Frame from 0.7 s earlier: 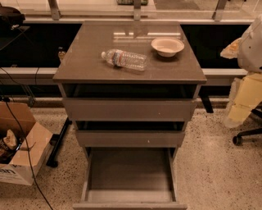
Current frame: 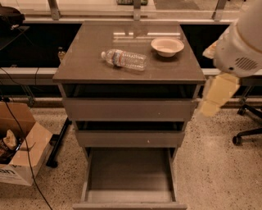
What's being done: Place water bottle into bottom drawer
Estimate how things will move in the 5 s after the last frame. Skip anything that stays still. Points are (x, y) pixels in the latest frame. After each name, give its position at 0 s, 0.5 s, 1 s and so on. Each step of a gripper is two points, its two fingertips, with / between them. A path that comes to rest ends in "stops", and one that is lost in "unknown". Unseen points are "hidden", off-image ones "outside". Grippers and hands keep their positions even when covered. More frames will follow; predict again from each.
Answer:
clear plastic water bottle: (125, 59) (125, 59) (125, 59) (125, 59) (125, 59) (125, 59) (125, 59) (125, 59) (125, 59) (126, 59) (129, 73)
robot gripper with yellow fingers: (201, 117)/(204, 54) (186, 110)/(191, 52) (171, 102)/(177, 50) (158, 97)/(167, 50) (147, 91)/(158, 48) (137, 83)/(150, 45) (133, 78)/(146, 44) (129, 73)/(138, 49) (128, 68)/(134, 51) (129, 65)/(134, 53) (134, 79)/(138, 65)

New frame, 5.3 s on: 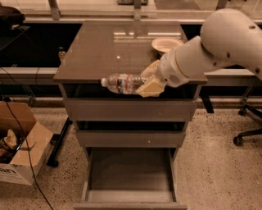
clear plastic water bottle: (131, 85) (128, 107) (127, 119) (126, 125) (124, 131) (130, 145) (135, 159) (140, 168) (142, 171) (137, 173) (134, 176)
robot gripper with yellow fingers: (138, 91)/(141, 76) (134, 114)/(137, 99) (131, 125)/(135, 112) (130, 131)/(134, 118) (128, 136)/(132, 125) (132, 149)/(137, 140) (137, 163)/(141, 155) (143, 174)/(145, 166) (145, 178)/(147, 170) (138, 179)/(141, 172) (134, 180)/(138, 174)

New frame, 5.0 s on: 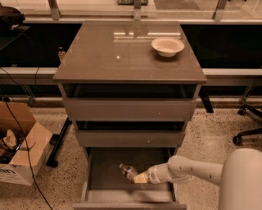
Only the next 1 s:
clear plastic water bottle: (134, 176) (137, 179) (139, 181)
robot gripper with yellow fingers: (134, 180)/(138, 174) (136, 182)/(139, 176) (138, 184)/(141, 178)

